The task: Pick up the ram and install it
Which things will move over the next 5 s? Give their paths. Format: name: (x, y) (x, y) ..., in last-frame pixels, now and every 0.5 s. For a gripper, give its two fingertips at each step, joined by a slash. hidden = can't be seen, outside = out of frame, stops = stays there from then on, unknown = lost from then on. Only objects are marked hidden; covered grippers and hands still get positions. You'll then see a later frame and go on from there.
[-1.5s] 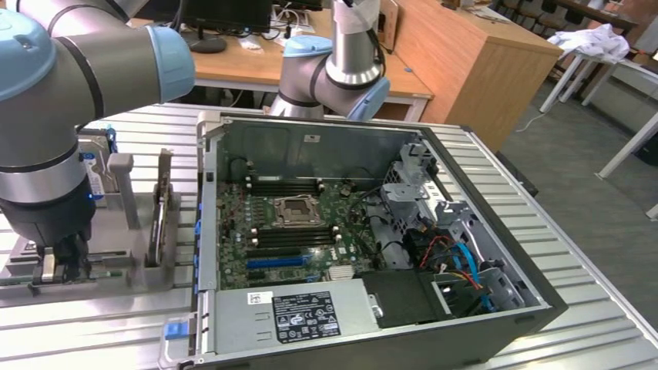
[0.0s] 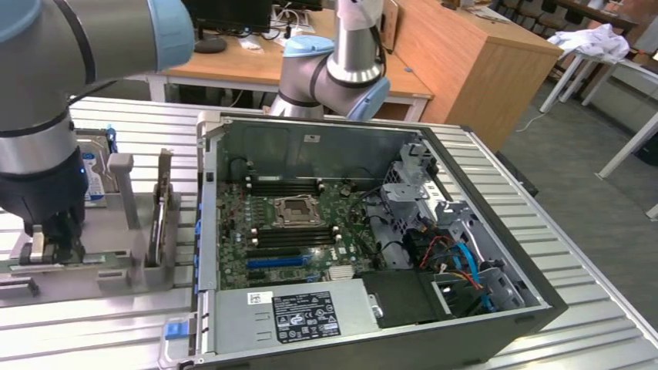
green RAM stick: (68, 263) (60, 254) (51, 245) (45, 237) (42, 230) (40, 224) (38, 216) (35, 209) (33, 203) (31, 198) (29, 192)
gripper: (74, 257)/(73, 259) (71, 249)/(70, 250) (67, 239)/(66, 241) (63, 231)/(63, 232) (61, 224)/(60, 225) (58, 218)/(58, 219) (55, 211)/(55, 212) (53, 203)/(52, 204) (50, 196)/(49, 198) (48, 190)/(47, 192) (45, 185)/(45, 186)

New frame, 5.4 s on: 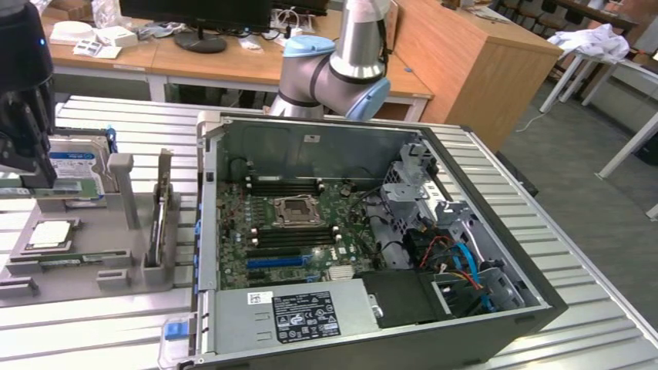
green RAM stick: (27, 188) (25, 183) (23, 178) (21, 175) (21, 174) (21, 174) (23, 174) (30, 174) (41, 174) (53, 174) (65, 174)
gripper: (44, 181)/(43, 182) (42, 176)/(41, 177) (40, 171)/(39, 172) (38, 166)/(38, 168) (38, 166)/(38, 167) (38, 166)/(38, 167) (42, 166)/(41, 167) (51, 166)/(50, 167) (62, 167)/(61, 168) (75, 167)/(74, 168) (88, 167)/(87, 168)

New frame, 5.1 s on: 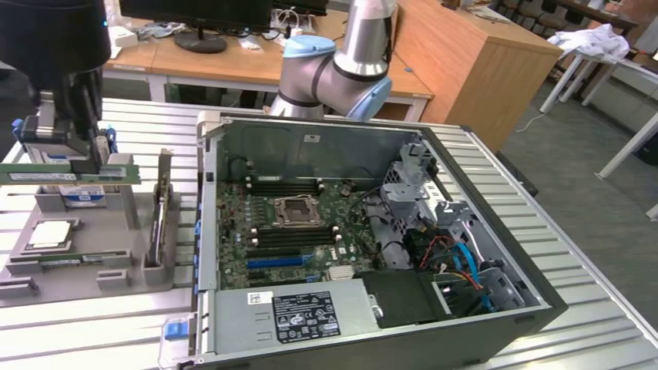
green RAM stick: (67, 174) (76, 175) (87, 175) (99, 175) (111, 175) (123, 175) (135, 176) (148, 176) (159, 176) (170, 176) (181, 176)
gripper: (90, 167)/(89, 168) (101, 167)/(101, 169) (113, 168)/(112, 169) (124, 168)/(123, 169) (135, 168)/(135, 169) (148, 168)/(147, 170) (159, 169)/(159, 170) (170, 169)/(170, 170) (181, 169)/(181, 170) (192, 169)/(192, 170) (203, 170)/(203, 171)

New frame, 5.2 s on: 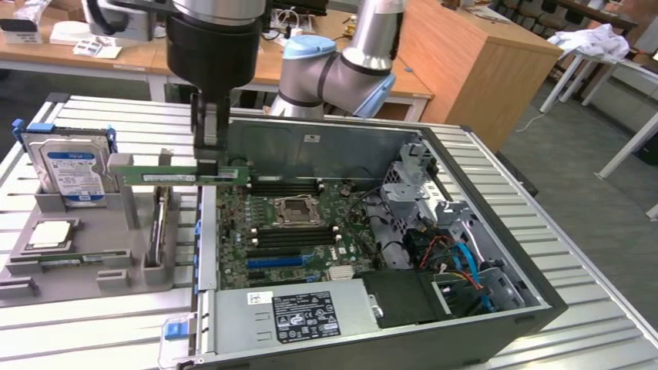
green RAM stick: (185, 176) (196, 176) (207, 176) (217, 176) (226, 176) (235, 177) (246, 177) (256, 177) (267, 177) (276, 177) (286, 177)
gripper: (207, 170)/(207, 171) (217, 170)/(217, 171) (228, 170)/(228, 171) (238, 170)/(238, 171) (247, 171)/(247, 172) (256, 171)/(256, 172) (266, 171)/(266, 172) (277, 171)/(277, 172) (287, 171)/(288, 172) (297, 172)/(298, 173) (306, 172)/(306, 173)

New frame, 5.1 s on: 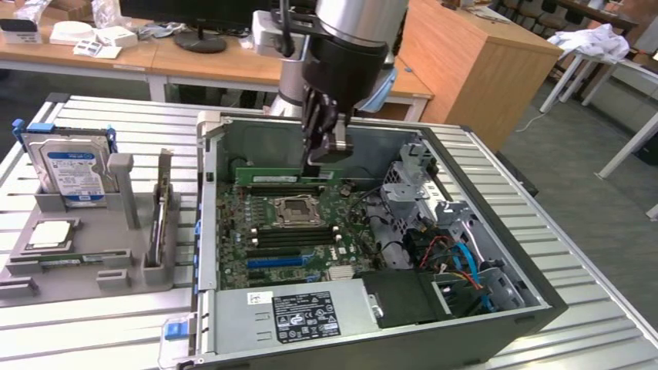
green RAM stick: (288, 177) (311, 177) (322, 177) (324, 178) (323, 175) (323, 172) (321, 168) (320, 165) (318, 161) (316, 156) (314, 152)
gripper: (308, 172)/(308, 173) (319, 172)/(320, 173) (342, 173)/(342, 174) (342, 173)/(342, 174) (341, 171)/(342, 172) (339, 167)/(340, 168) (338, 163)/(338, 164) (336, 160)/(336, 161) (334, 156)/(335, 157) (332, 152)/(333, 153) (330, 148)/(330, 149)

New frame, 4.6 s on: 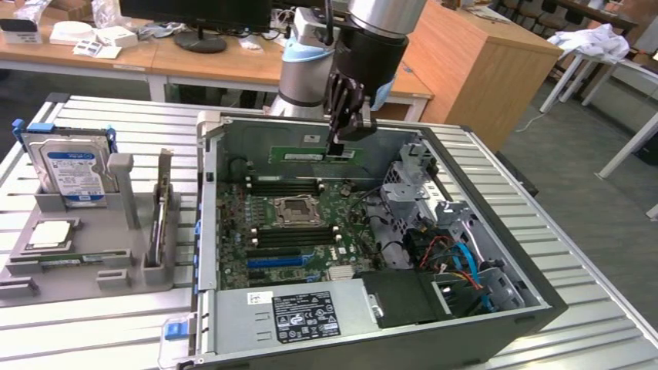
green RAM stick: (316, 155) (314, 152) (313, 150) (312, 149) (312, 152) (311, 155) (311, 158) (309, 160) (309, 163) (308, 166) (307, 170)
gripper: (332, 151)/(332, 152) (330, 147)/(330, 148) (328, 144)/(329, 145) (328, 144)/(329, 145) (328, 146)/(328, 146) (326, 150)/(327, 151) (326, 153)/(326, 154) (325, 156)/(325, 157) (324, 159)/(324, 160) (323, 162)/(324, 163) (322, 165)/(323, 166)

